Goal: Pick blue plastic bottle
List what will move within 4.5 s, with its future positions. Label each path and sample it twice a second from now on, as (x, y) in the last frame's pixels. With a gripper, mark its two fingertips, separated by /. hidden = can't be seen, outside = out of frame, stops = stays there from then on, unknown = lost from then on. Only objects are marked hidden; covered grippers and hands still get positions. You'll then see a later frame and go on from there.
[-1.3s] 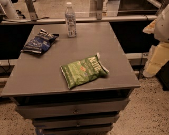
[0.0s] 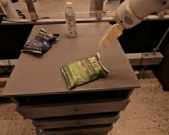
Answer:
clear plastic bottle with blue label: (71, 21) (71, 21) (71, 21) (71, 21) (71, 21) (71, 21) (71, 21) (71, 21) (71, 21) (73, 18)
robot gripper: (101, 46)/(103, 39) (87, 40)/(89, 33) (74, 32)/(77, 27) (74, 31)/(77, 26) (70, 27)/(73, 23) (66, 25)/(70, 21) (63, 25)/(68, 20) (62, 23)/(68, 19) (63, 23)/(67, 20) (65, 20)/(69, 18)

